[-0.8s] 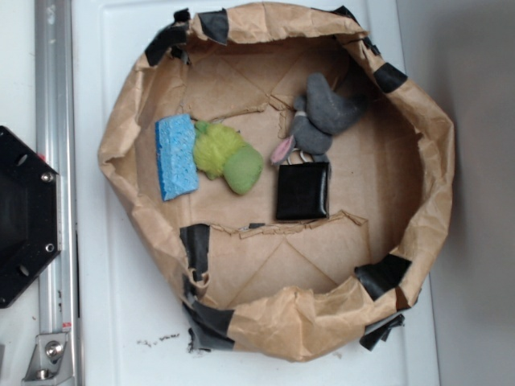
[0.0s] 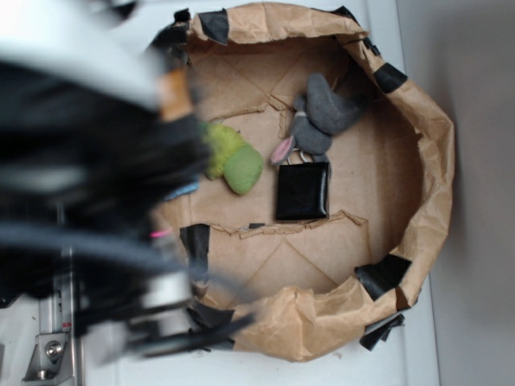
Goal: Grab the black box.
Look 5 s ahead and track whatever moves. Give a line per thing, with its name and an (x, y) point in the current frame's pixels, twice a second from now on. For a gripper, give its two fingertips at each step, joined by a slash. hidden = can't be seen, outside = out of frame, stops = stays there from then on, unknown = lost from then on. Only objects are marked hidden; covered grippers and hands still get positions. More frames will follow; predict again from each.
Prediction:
black box: (303, 191) hidden hidden hidden hidden hidden hidden hidden (323, 184) (323, 184) hidden
gray plush animal: (320, 119) hidden hidden hidden (323, 122) hidden (308, 123) (308, 123) hidden hidden hidden
robot gripper: (101, 205)/(189, 169) (196, 181)/(287, 168) (262, 175)/(343, 178) (277, 188)/(345, 194) (290, 197)/(354, 201) (292, 190)/(354, 195) (276, 192)/(340, 198) (266, 188)/(332, 193) (245, 166)/(325, 161) (269, 172)/(342, 150) (278, 178)/(344, 154)

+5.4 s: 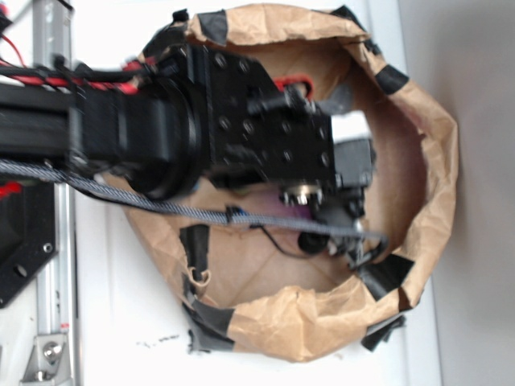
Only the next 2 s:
gray plush animal: (320, 125) hidden hidden hidden (352, 132)
robot gripper: (286, 183)/(346, 157) (312, 182)/(368, 162) (318, 175)/(370, 158) (272, 168)/(329, 164) (225, 161)/(288, 170)

